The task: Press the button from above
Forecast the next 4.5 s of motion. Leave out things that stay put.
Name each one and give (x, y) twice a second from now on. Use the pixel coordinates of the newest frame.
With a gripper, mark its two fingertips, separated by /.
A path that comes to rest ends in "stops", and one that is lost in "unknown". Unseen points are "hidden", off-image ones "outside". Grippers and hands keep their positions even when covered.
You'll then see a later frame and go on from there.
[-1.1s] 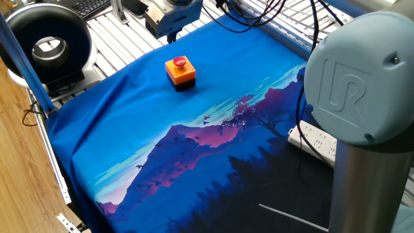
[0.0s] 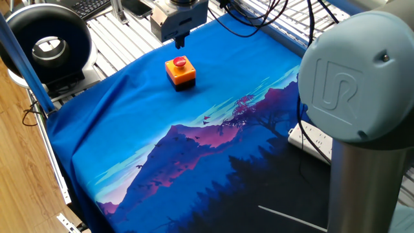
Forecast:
gripper: (178, 46)/(180, 45) (179, 46)/(181, 45) (176, 47)/(178, 46) (174, 49)/(176, 48) (174, 51)/(176, 50) (175, 56)/(177, 55) (175, 58)/(177, 57) (175, 59)/(176, 59) (174, 54)/(176, 53) (171, 49)/(173, 49)

